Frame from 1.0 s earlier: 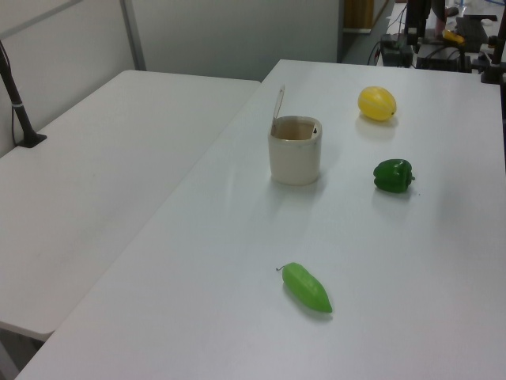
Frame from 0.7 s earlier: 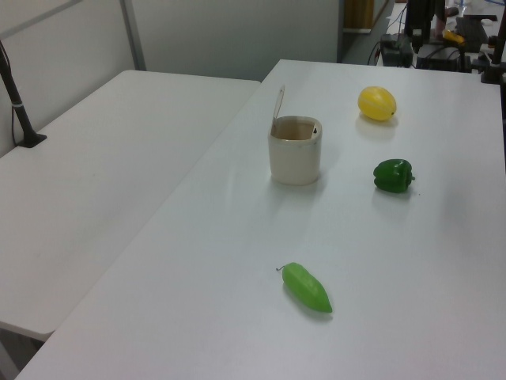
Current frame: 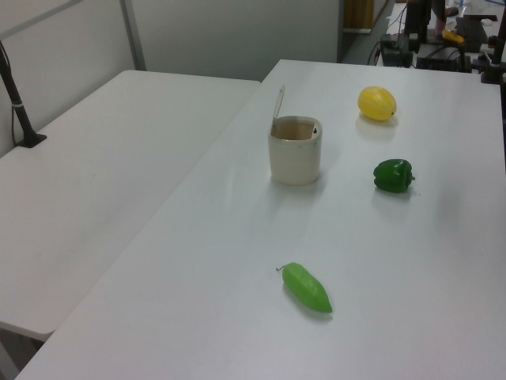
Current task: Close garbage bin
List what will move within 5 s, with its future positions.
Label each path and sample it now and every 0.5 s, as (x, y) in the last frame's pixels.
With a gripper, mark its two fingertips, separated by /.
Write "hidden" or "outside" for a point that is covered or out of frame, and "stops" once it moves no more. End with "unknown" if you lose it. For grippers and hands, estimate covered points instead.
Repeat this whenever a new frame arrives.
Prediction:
white garbage bin lid: (278, 108) (278, 108) (278, 108) (278, 108) (278, 108) (278, 108) (278, 108) (278, 108) (281, 109) (288, 117) (293, 125)
gripper: (421, 43)/(414, 51) (407, 45)/(399, 52) (399, 51)/(398, 52) (365, 33)/(365, 33) (314, 35)/(313, 35) (283, 49)/(282, 49) (275, 60)/(275, 60) (271, 78)/(271, 78) (278, 94)/(278, 94) (296, 108)/(296, 108) (307, 123)/(307, 123)

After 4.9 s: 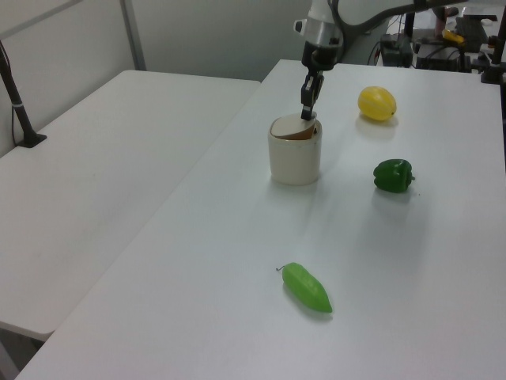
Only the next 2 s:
gripper: (305, 119)/(305, 119) (309, 129)/(308, 129) (308, 126)/(308, 126) (353, 85)/(351, 88) (392, 50)/(384, 59)

